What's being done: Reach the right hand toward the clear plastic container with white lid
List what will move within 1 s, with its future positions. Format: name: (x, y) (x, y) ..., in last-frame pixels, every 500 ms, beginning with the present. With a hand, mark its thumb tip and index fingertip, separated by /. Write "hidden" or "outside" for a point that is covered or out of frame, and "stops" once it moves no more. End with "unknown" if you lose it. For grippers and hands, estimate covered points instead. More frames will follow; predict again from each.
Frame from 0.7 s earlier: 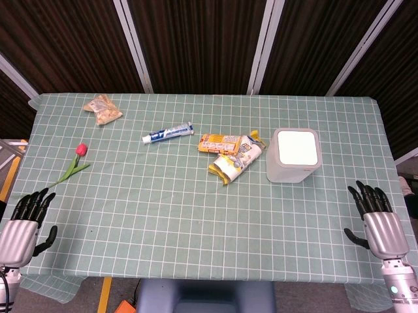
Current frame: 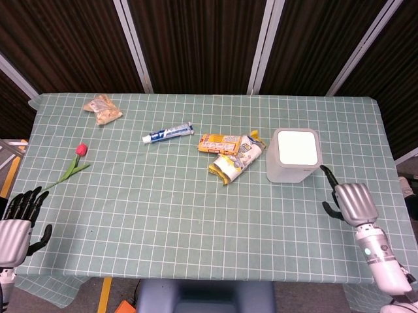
right robot hand: (324, 203)/(322, 167) (309, 191)/(304, 159) (306, 189)/(302, 156)

